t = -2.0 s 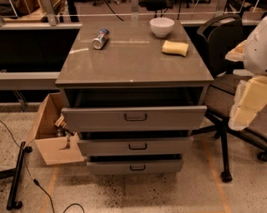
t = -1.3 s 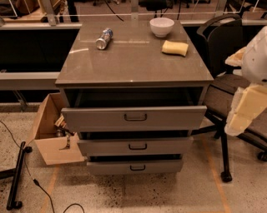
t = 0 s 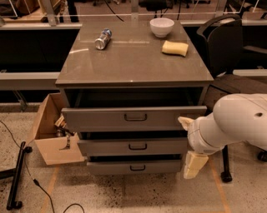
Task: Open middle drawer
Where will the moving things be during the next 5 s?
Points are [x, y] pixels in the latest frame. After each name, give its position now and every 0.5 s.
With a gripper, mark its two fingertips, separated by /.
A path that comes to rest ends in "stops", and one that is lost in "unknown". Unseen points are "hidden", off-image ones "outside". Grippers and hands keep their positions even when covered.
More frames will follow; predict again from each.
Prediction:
gray drawer with black handle: [135, 127] [135, 127] [135, 127] [135, 127] [135, 127] [135, 127] [135, 127] [135, 127] [135, 127] [135, 136] [135, 141]
robot gripper: [179, 119]/[187, 177] [178, 122]/[185, 178] [174, 130]/[181, 181] [170, 135]/[176, 182] [168, 136]/[174, 180] [168, 135]/[173, 175] [168, 133]/[172, 170] [166, 134]/[169, 164] [165, 136]/[166, 158] [167, 148]/[167, 162] [168, 157]/[169, 165]

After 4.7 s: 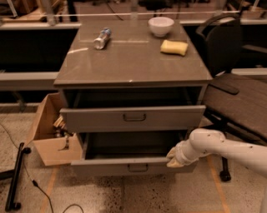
gray drawer with black handle: [134, 141] [135, 141] [136, 143] [136, 145] [136, 145] [136, 145] [136, 145] [136, 145] [136, 145] [136, 150] [136, 159]
robot gripper: [168, 156]/[168, 165] [168, 157]/[169, 165] [170, 156]/[172, 169] [173, 156]/[174, 169] [173, 157]/[174, 160] [169, 156]/[169, 158] [164, 154]/[165, 157] [160, 154]/[160, 156] [159, 157]/[159, 160] [159, 165]/[161, 169] [160, 177]/[161, 181]

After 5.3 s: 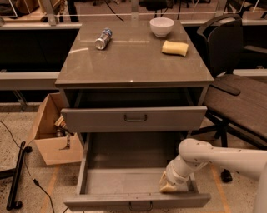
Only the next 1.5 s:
gray drawer with black handle: [136, 166] [137, 170] stops
robot gripper: [160, 187]/[161, 191] [165, 188]/[165, 192] [179, 184]/[180, 187] [191, 180]/[192, 183]

